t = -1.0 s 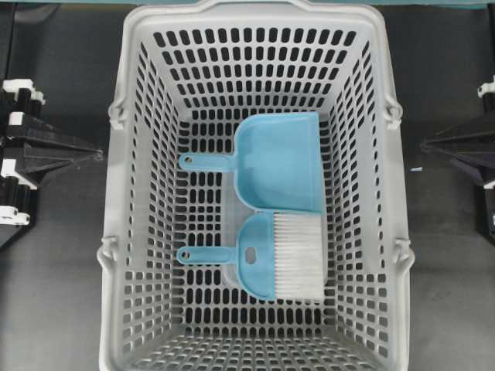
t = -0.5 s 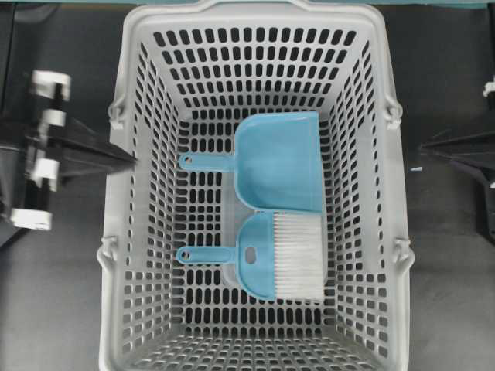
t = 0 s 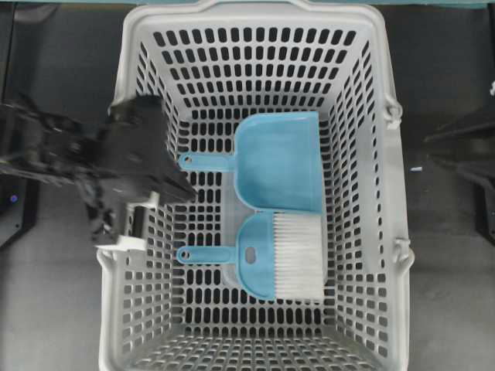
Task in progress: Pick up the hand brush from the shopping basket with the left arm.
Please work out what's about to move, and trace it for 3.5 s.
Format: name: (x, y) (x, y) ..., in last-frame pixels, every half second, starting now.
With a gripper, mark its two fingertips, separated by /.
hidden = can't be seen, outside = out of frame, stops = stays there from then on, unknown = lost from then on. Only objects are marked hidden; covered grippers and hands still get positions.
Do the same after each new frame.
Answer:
blue hand brush with white bristles: (266, 256) (266, 256) (266, 256) (266, 256) (266, 256) (265, 255) (267, 248) (271, 233)
robot's left gripper: (197, 195)/(196, 200) (216, 194)/(215, 242) (219, 228)/(218, 284) (213, 230)/(212, 282) (214, 230)/(213, 281) (215, 242)/(213, 271) (218, 252)/(217, 268) (215, 237)/(214, 257)
robot's right gripper: (441, 170)/(438, 140) (445, 188)/(439, 120) (445, 188)/(439, 120) (445, 193)/(438, 125) stops

